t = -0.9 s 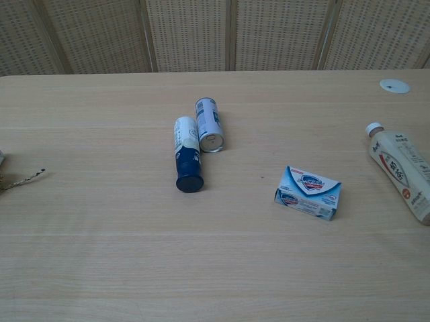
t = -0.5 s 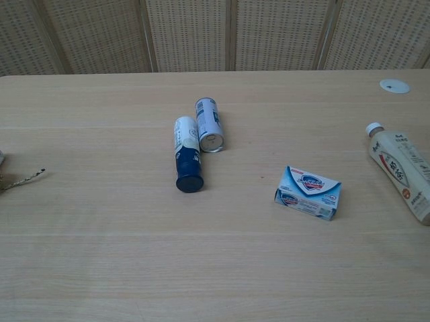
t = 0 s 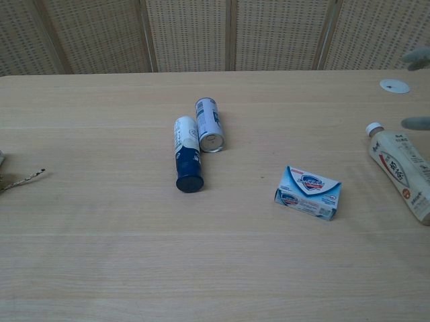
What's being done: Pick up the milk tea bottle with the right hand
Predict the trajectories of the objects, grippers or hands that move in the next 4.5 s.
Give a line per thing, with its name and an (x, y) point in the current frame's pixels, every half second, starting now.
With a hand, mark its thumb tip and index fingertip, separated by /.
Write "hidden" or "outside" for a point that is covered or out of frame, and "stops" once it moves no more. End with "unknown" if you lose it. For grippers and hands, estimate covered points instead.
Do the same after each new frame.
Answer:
milk tea bottle with white cap: (405, 172) (405, 172) (405, 172) (405, 172) (405, 172) (405, 173) (404, 167) (399, 136) (410, 37) (417, 3)
right robot hand: (402, 123)/(402, 59) (390, 151)/(393, 94) (400, 167)/(408, 115) (403, 174)/(417, 125) (391, 177)/(403, 127) (386, 178)/(390, 129) (382, 169)/(376, 125) (375, 138)/(370, 92) (383, 33)/(377, 17) outside

